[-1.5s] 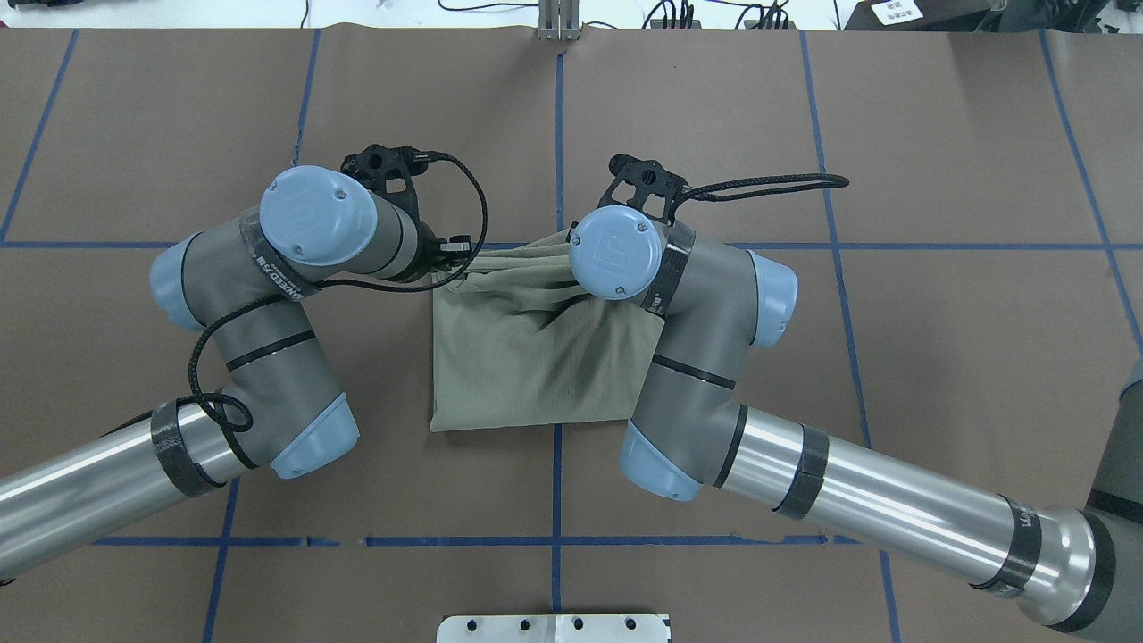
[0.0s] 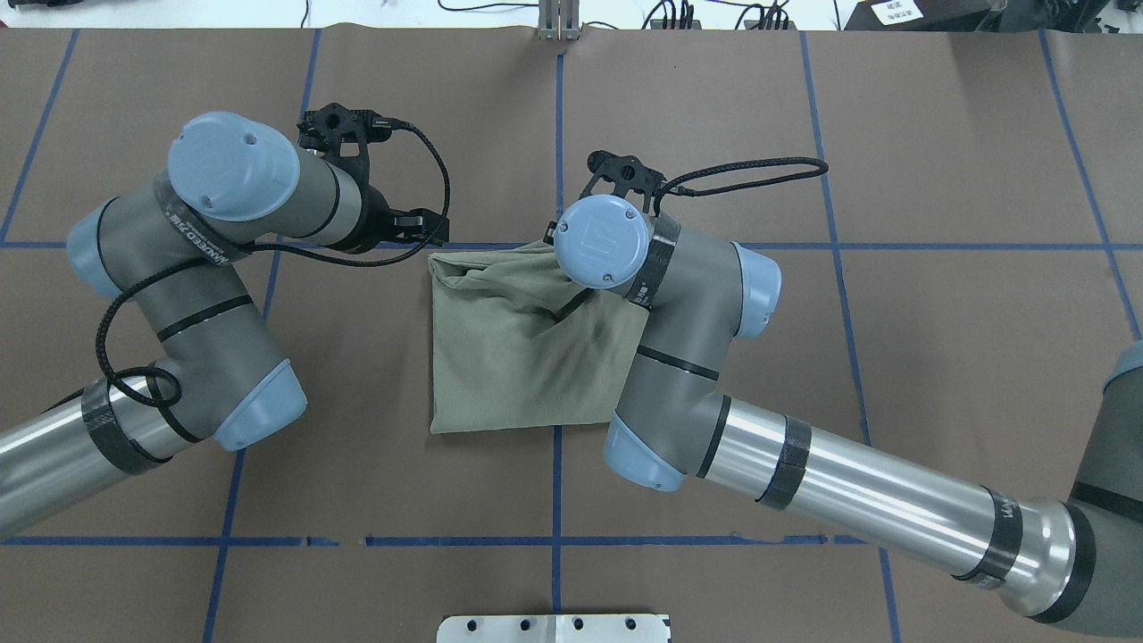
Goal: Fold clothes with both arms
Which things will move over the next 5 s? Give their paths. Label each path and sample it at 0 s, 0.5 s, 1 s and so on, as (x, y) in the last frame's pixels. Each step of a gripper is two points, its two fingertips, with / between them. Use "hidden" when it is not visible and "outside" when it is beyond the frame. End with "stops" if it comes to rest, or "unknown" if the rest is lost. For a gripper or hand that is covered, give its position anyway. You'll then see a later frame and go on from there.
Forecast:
robot's left gripper: (373, 237)/(439, 238) (373, 237)/(439, 238) (374, 237)/(439, 238) (387, 247)/(451, 243) (424, 256)/(484, 246) (456, 258)/(491, 248) (470, 254)/(472, 254) (426, 234)/(427, 234) (337, 210)/(379, 215) (85, 153)/(157, 186) outside
robot's right gripper: (590, 250)/(601, 255) (624, 235)/(626, 235) (598, 215)/(627, 224) (596, 179)/(661, 188) (653, 161)/(721, 163) (661, 164)/(728, 166) (662, 168)/(729, 169) (668, 175)/(734, 176) (712, 170)/(778, 166) (916, 139)/(978, 125) (1132, 200)/outside

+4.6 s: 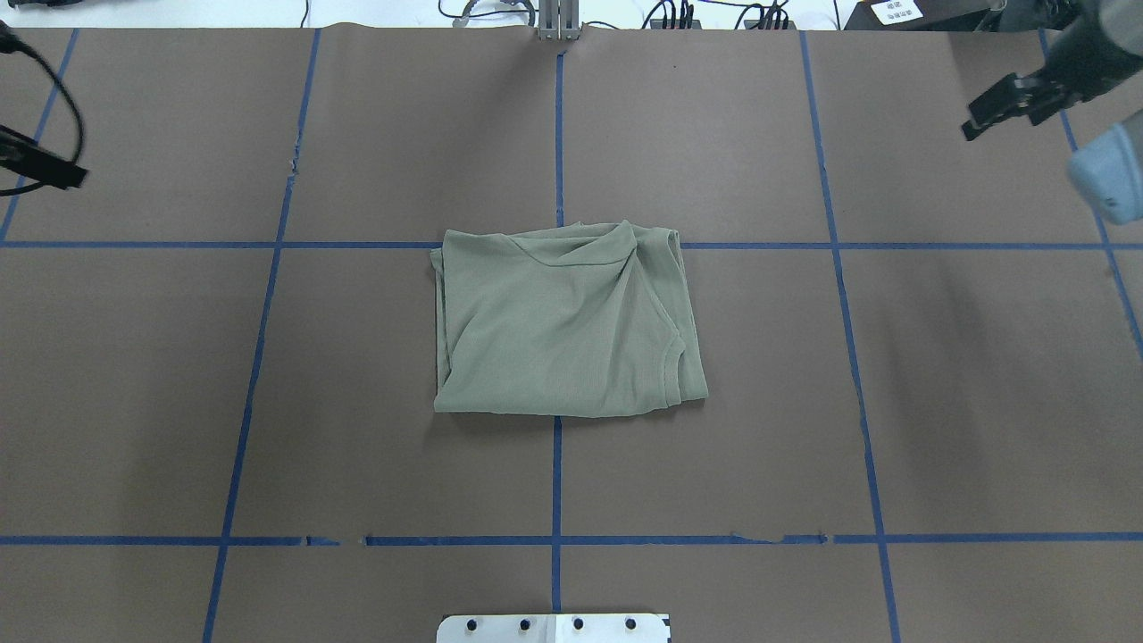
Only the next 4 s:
robot's left gripper: (18, 144)/(91, 181) outside outside outside outside stops
robot's right gripper: (964, 137)/(1025, 123) outside outside outside outside outside outside stops

